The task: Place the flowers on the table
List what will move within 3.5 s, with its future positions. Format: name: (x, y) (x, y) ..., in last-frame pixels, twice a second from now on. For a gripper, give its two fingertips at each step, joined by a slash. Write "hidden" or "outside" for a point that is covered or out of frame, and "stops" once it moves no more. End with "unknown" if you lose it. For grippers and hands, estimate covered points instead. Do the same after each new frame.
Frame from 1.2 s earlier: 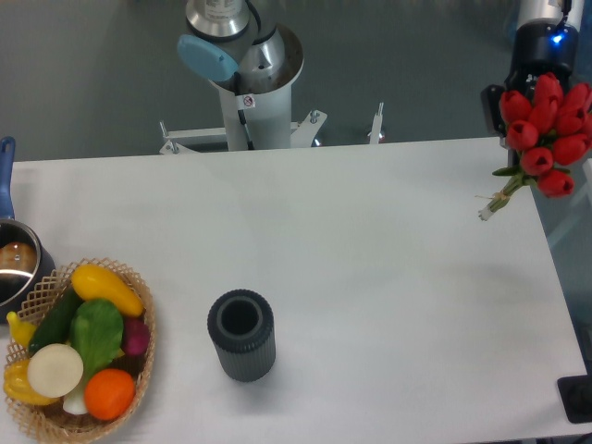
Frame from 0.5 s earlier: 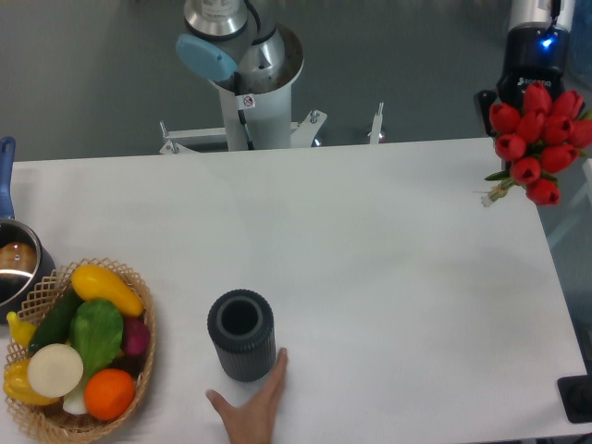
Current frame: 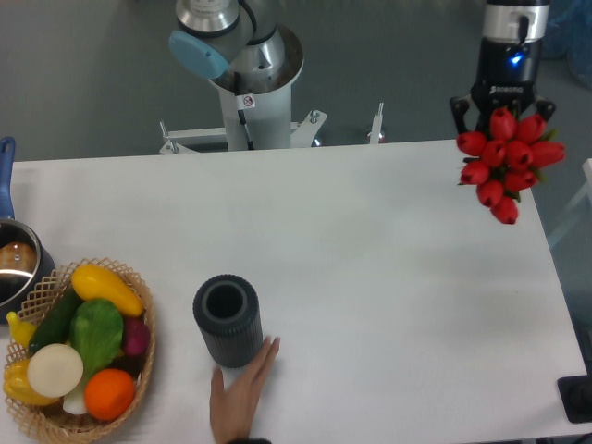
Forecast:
red tulip bouquet: (505, 161) (460, 200) (423, 243) (409, 267) (404, 270) (396, 268) stops
gripper: (507, 165)/(483, 164) (472, 184)/(450, 183) (436, 226)/(416, 221) (423, 255)/(405, 249) (427, 259)/(397, 249) (434, 263)/(395, 250) (485, 228)/(431, 222) (549, 179)/(488, 187)

